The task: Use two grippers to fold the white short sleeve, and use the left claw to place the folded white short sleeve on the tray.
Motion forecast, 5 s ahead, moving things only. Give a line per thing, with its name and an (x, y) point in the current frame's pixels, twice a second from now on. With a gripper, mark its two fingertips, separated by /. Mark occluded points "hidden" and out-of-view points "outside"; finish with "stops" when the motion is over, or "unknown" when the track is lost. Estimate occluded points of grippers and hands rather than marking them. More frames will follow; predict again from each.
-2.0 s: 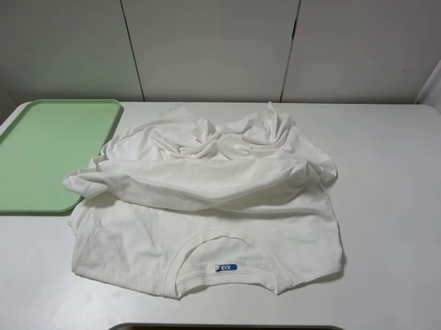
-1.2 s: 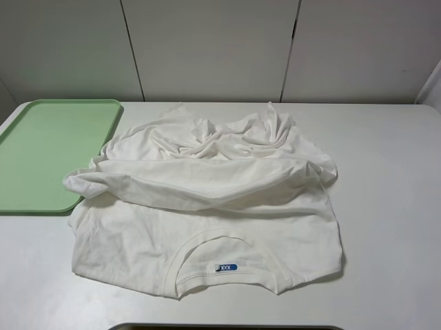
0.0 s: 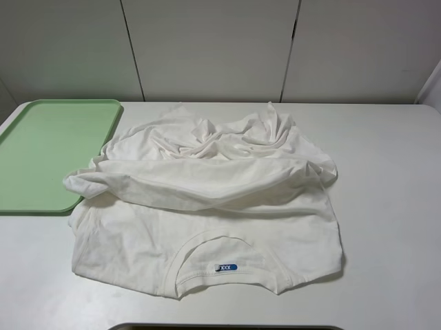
white short-sleeve shirt: (207, 204) (207, 204) (207, 204) (207, 204) (207, 204) (207, 204) (208, 201) (213, 188) (217, 176) (220, 143) (220, 84)
left gripper: outside outside outside outside (105, 180)/(105, 157) (106, 185)/(107, 167) (109, 194)/(110, 185) (101, 178)/(104, 170) (94, 162)/(99, 154) (90, 153)/(96, 145) outside
right gripper: outside (412, 203)/(439, 206) (377, 203)/(387, 202) (342, 203)/(335, 197) (311, 205)/(292, 195) (314, 220)/(306, 205) (318, 214)/(313, 203) (325, 188)/(321, 178) (332, 161)/(328, 152) (336, 146)/(332, 138) outside

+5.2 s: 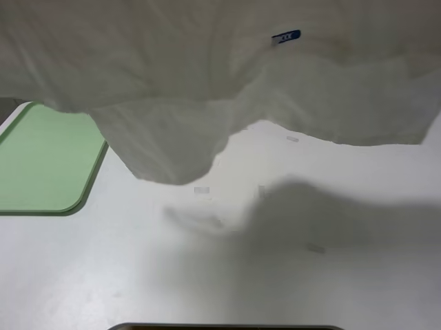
white short-sleeve shirt: (220, 65) (224, 113) (228, 142) (231, 160) (233, 186) (235, 189) stops
left gripper: outside outside (112, 108)/(118, 102) (125, 136)/(127, 132) (145, 172)/(139, 172) (144, 196)/(152, 184) (135, 196)/(143, 174) (145, 138)/(143, 113) (95, 38)/(89, 23) outside outside
right gripper: outside outside (329, 89)/(327, 81) (348, 121)/(342, 114) (370, 166)/(362, 160) (371, 179)/(353, 168) (385, 171)/(367, 165) (380, 133)/(363, 121) (371, 76)/(350, 55) outside outside

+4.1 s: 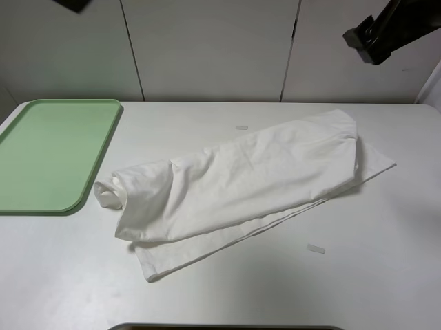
right gripper: (369, 62)/(347, 39) outside outside outside outside outside (360, 10)/(411, 18) (331, 72)/(384, 71) (312, 113)/(361, 107) (318, 116)/(357, 110) (321, 133)/(354, 124)

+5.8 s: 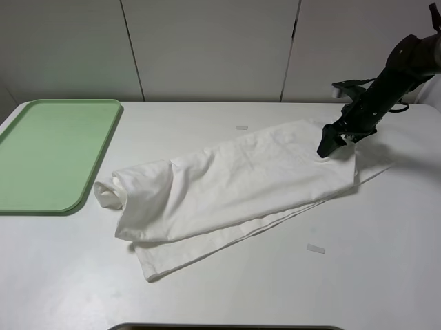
white short-sleeve shirt: (236, 190) (236, 190) (236, 190) (235, 190) (233, 190) (231, 190) (226, 191) (221, 193) (218, 196) (220, 194) (222, 192)
right gripper: (320, 155)/(346, 142) (327, 149)/(355, 139) (333, 147)/(364, 143) (327, 151)/(354, 149) (333, 150)/(338, 150) (313, 142)/(318, 141) (287, 138)/(292, 136) (270, 142)/(285, 132) (259, 146)/(285, 127) (243, 143)/(275, 126) (202, 162)/(232, 145)

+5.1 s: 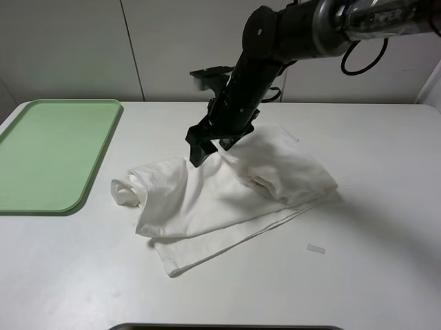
right gripper: (195, 165)/(225, 148) (203, 156)/(233, 135) (301, 70)/(346, 50) outside outside outside outside outside outside outside outside

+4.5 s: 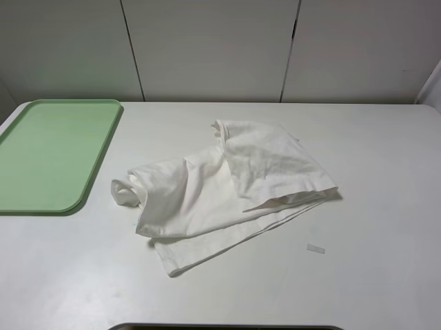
white short-sleeve shirt: (223, 190) (223, 190) (223, 190) (223, 190) (223, 190) (223, 190) (223, 190) (221, 193) (188, 194) (140, 193) (139, 196)
left gripper: outside outside outside (73, 135)/(27, 154) (147, 149)/(112, 171) (165, 180)/(132, 202) (182, 196)/(149, 215) (174, 212)/(158, 219) (127, 200)/(122, 200) (68, 168)/(63, 168) (84, 181)/(79, 181)

